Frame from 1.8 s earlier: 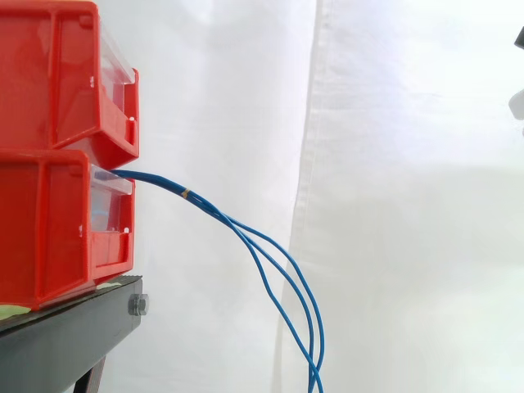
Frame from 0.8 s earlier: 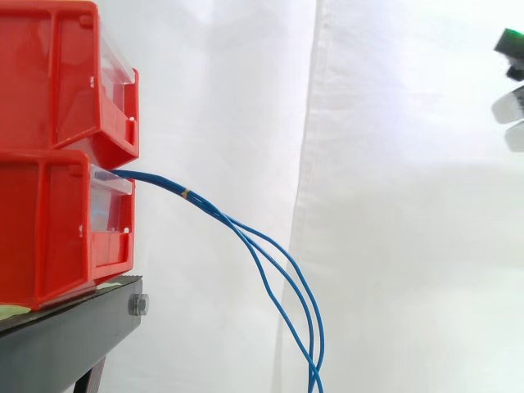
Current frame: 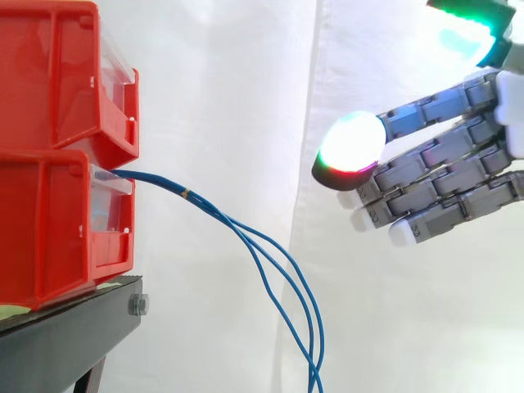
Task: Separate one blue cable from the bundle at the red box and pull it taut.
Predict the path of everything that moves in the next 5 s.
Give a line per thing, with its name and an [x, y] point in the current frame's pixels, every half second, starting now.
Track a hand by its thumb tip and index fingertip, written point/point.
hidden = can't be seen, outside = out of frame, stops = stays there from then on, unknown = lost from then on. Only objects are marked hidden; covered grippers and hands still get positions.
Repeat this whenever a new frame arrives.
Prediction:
blue cable: [259, 234] [259, 234] [259, 234] [259, 234] [259, 234] [259, 234] [259, 234] [263, 231] [269, 226] stops
blue cable: [255, 245] [255, 245] [255, 245] [255, 245] [255, 245] [255, 245] [255, 245] [259, 242] [264, 237] stops
blue cable: [249, 246] [249, 246] [249, 246] [249, 246] [249, 246] [249, 246] [249, 246] [253, 244] [259, 241] stops
robot hand: [444, 34]/[337, 146] [385, 136]/[295, 228] [329, 207]/[247, 295] [303, 210]/[226, 291] [277, 212]/[204, 287] [267, 193]/[199, 267] [262, 169]/[199, 242] [259, 179]/[206, 238] [255, 174]/[203, 230] [242, 172]/[192, 228] [234, 167]/[186, 224]

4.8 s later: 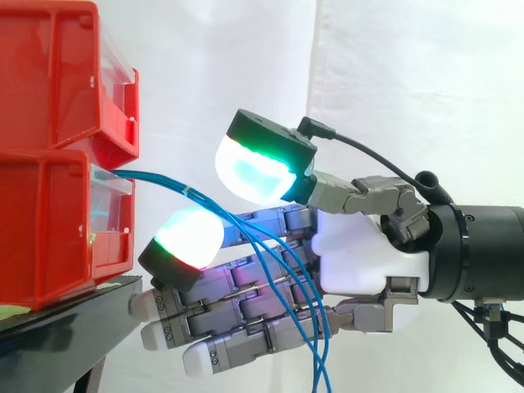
blue cable: [262, 230] [271, 222] [279, 215] [279, 214] [280, 213] [283, 212] [293, 207] [296, 205] [299, 206] [299, 208] [290, 211]
blue cable: [258, 241] [267, 233] [274, 226] [275, 224] [275, 223] [276, 221] [286, 218] [290, 217] [292, 215] [292, 214] [284, 214]
blue cable: [253, 243] [262, 237] [270, 232] [271, 231] [272, 231] [274, 230] [281, 228] [284, 227] [286, 226] [286, 225] [278, 224]
robot hand: [234, 171]/[185, 227] [234, 161]/[188, 219] [234, 155]/[192, 212] [235, 165]/[196, 211] [236, 174]/[200, 211] [239, 177]/[204, 210] [241, 165]/[210, 207] [234, 162]/[211, 205] [239, 163]/[213, 204] [244, 165]/[216, 202] [251, 173]/[221, 199]

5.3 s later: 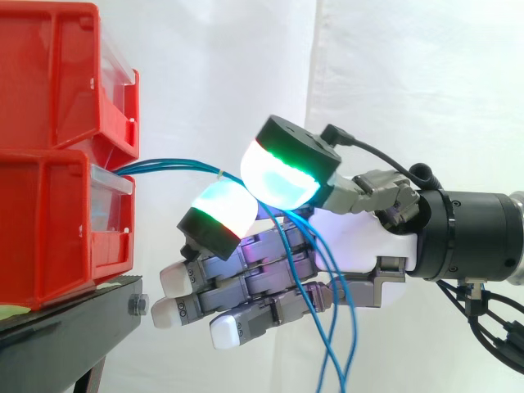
blue cable: [288, 213] [306, 204] [307, 205] [307, 206] [308, 205] [307, 204] [306, 204] [305, 200] [303, 202] [308, 196] [307, 193]
blue cable: [282, 212] [301, 202] [301, 203] [301, 204] [300, 203] [299, 201] [301, 201] [308, 199] [301, 200] [312, 197] [311, 196]
blue cable: [276, 223] [288, 219] [289, 219] [290, 219] [292, 216] [291, 214] [290, 214] [298, 212] [295, 213] [299, 211] [307, 206]
robot hand: [259, 179]/[226, 198] [254, 153]/[228, 196] [260, 163]/[231, 195] [266, 172]/[233, 195] [264, 170]/[236, 195] [261, 167]/[240, 195] [264, 172]/[242, 194] [258, 156]/[242, 191] [262, 161]/[245, 192] [271, 162]/[251, 191] [267, 152]/[251, 187]

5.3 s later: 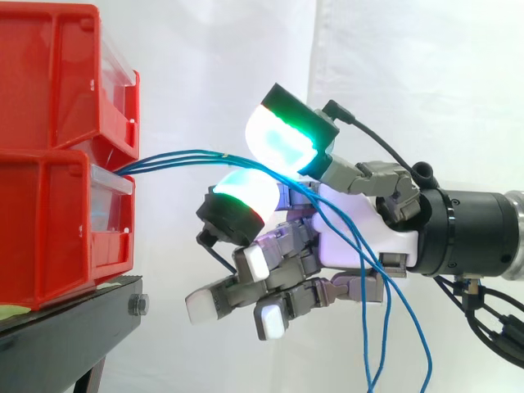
blue cable: [308, 196] [307, 193] [305, 190] [298, 192] [290, 197] [291, 198] [292, 198] [296, 198] [308, 196] [309, 198] [301, 202]
blue cable: [313, 202] [309, 205] [305, 206] [299, 207] stops
robot hand: [262, 144]/[251, 185] [275, 163]/[250, 185] [278, 162]/[248, 185] [268, 151]/[244, 186] [263, 161]/[243, 187] [263, 159]/[243, 187] [262, 158]/[243, 187] [276, 173]/[245, 187] [281, 168]/[247, 188] [280, 162]/[248, 187] [282, 169]/[248, 187]

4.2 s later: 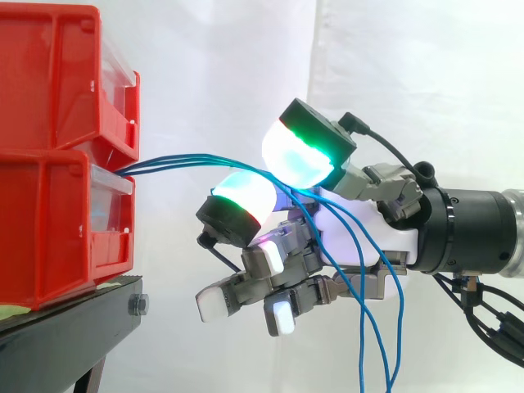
blue cable: [305, 193] [303, 192] [301, 192] [300, 191] [301, 185] [301, 185] [301, 186] [294, 189] [295, 188] [294, 190] [293, 193]
blue cable: [314, 196] [306, 200] [298, 204] [291, 208] [306, 206] [289, 215] [263, 226] [252, 231] stops
blue cable: [302, 207] [299, 208] [296, 209] [292, 210] [269, 216] [256, 224] [246, 234] [242, 239] stops
robot hand: [278, 158]/[247, 188] [281, 165]/[248, 187] [283, 171]/[248, 186] [285, 178]/[249, 186] [277, 157]/[251, 184] [271, 150]/[250, 184] [266, 145]/[249, 185] [264, 152]/[249, 186] [263, 143]/[246, 185] [261, 147]/[245, 185] [263, 155]/[248, 185]

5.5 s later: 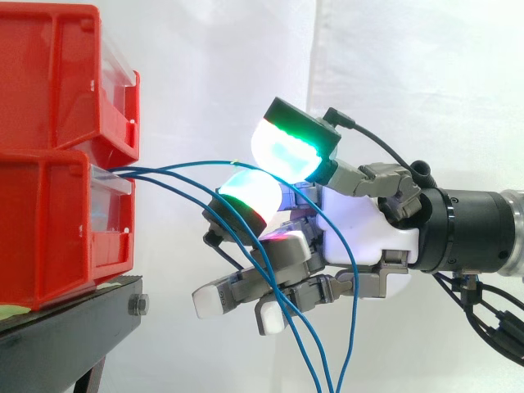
blue cable: [297, 192] [298, 184] [300, 176] [301, 178] [303, 180] [303, 181] [301, 180] [301, 178] [301, 178] [304, 179] [300, 177]
robot hand: [269, 154]/[253, 186] [269, 148]/[255, 179] [270, 142]/[258, 173] [271, 144]/[260, 174] [273, 146]/[262, 176] [274, 148]/[263, 177] [274, 148]/[263, 178] [274, 146]/[263, 175] stops

